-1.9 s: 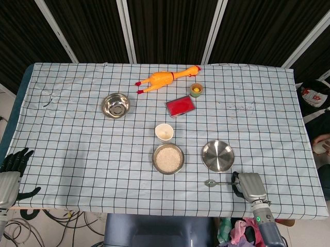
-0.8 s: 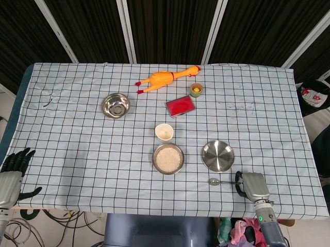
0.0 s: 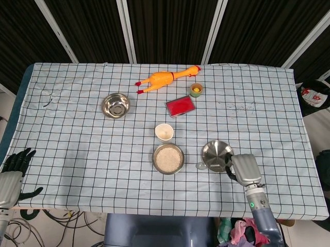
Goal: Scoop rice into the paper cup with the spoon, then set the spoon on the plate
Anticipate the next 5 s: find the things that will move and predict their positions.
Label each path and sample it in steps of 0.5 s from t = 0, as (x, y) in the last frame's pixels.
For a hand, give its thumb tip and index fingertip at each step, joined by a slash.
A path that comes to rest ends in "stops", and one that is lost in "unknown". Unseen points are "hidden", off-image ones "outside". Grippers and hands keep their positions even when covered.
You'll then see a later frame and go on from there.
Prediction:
metal spoon: (212, 165) (190, 153) (184, 153) (180, 147) (180, 149) (181, 149) (180, 153) (179, 157) stops
right robot hand: (227, 167)/(227, 161) (205, 150)/(202, 140) (192, 152)/(189, 142) (188, 146)/(185, 137) (187, 148)/(184, 139) (188, 148)/(185, 139) (186, 152)/(183, 145) (186, 155)/(184, 149) (189, 158)/(187, 149) stops

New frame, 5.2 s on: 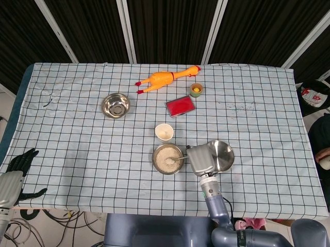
metal spoon: (180, 159) (180, 158) (181, 158) (182, 159) (181, 159) (180, 157) (181, 157) (180, 152) (176, 143) (179, 134) (183, 132)
right robot hand: (190, 157)/(188, 147) (191, 157)/(189, 147) (192, 158)/(190, 147) (193, 160)/(192, 149) (192, 161)/(192, 152) (191, 160)/(192, 152) (192, 160)/(193, 152) (191, 154)/(192, 148) (188, 147)/(189, 140) (190, 137)/(191, 131) (194, 135)/(195, 128)

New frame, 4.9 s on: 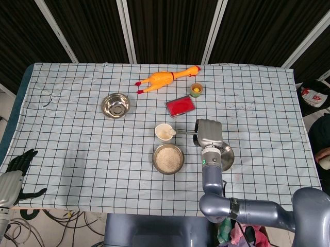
metal spoon: (184, 133) (180, 131) (179, 128) (179, 127) (180, 127) (180, 129) (194, 130) (215, 146) (229, 157) stops
right robot hand: (195, 136)/(196, 129) (190, 133)/(190, 126) (187, 128)/(185, 117) (182, 126)/(179, 116) (181, 127)/(178, 118) (182, 129)/(180, 120) (204, 130)/(202, 121) (228, 147)/(228, 136) (242, 160)/(242, 146) (246, 163)/(246, 140) (253, 167)/(251, 139)

